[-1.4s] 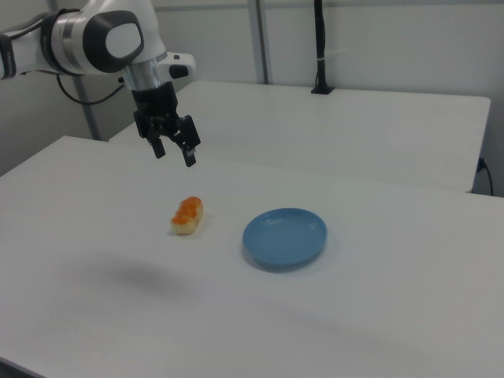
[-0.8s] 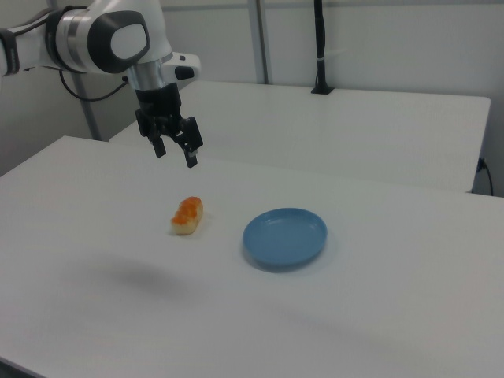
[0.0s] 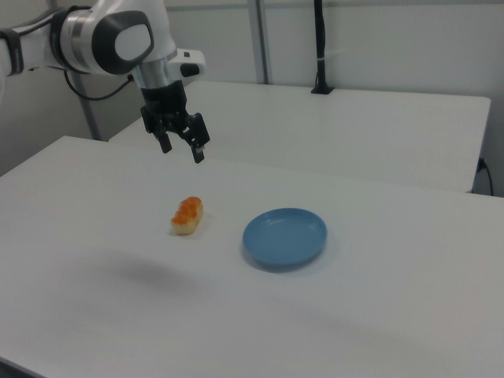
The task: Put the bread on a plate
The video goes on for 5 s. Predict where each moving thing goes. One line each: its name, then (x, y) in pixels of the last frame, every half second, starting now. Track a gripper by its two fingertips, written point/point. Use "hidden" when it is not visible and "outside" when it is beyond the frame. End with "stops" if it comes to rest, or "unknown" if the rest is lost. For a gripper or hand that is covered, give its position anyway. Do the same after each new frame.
orange-topped bread roll: (187, 216) (187, 216) (187, 216) (187, 216) (188, 216) (207, 207) (227, 197) (247, 208) (267, 221) (284, 232) (284, 232)
gripper: (201, 161)/(172, 153) (205, 171)/(177, 162) (200, 195)/(171, 188) (196, 212)/(168, 208) (201, 219)/(180, 217) (199, 213)/(189, 212) (235, 200)/(225, 199) (291, 214)/(275, 214) (302, 225)/(273, 224) (288, 198)/(257, 194) (213, 178)/(181, 173)

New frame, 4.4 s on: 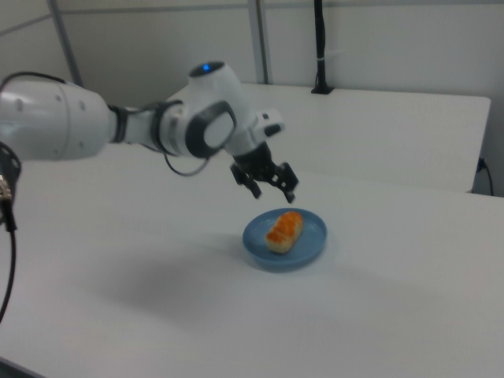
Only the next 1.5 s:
gripper: (294, 201)/(263, 198) (221, 179)/(189, 175) (195, 169)/(163, 163) unknown

